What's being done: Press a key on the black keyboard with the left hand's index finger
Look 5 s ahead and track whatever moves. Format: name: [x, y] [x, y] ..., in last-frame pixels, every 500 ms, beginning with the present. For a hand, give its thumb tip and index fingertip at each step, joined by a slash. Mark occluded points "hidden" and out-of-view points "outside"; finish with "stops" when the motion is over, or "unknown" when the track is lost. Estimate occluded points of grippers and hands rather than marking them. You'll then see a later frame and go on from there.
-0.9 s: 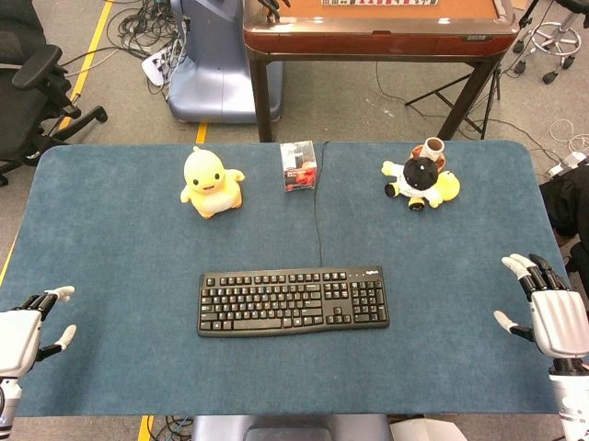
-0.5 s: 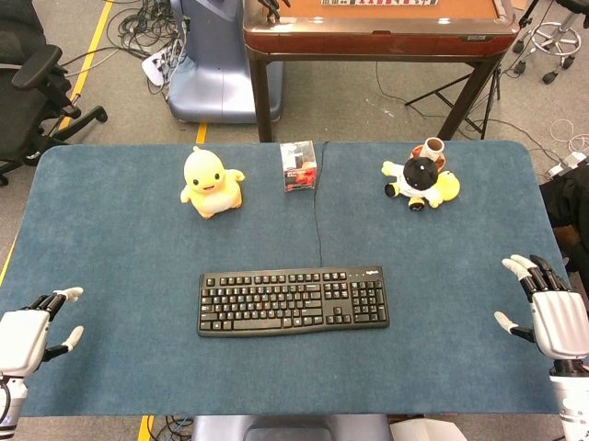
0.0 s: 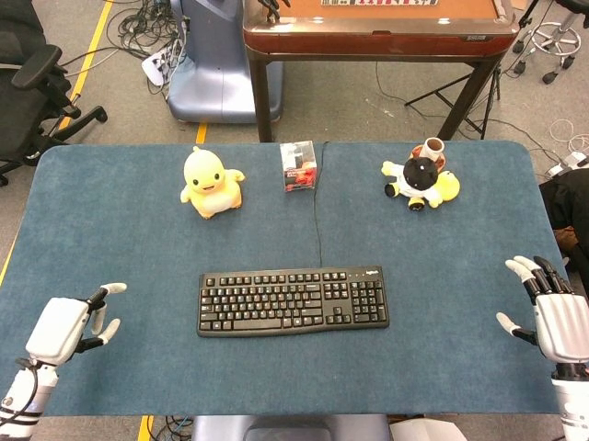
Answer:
left robot hand: [118, 321]/[124, 287] [160, 313]/[180, 286] [172, 317]/[194, 290] [182, 320]/[204, 294] [186, 327]/[208, 304] [188, 329]/[209, 307] [187, 332]/[208, 311] [187, 336]/[207, 315] [188, 336]/[208, 316] [169, 330]/[188, 305] [126, 334]/[141, 310]

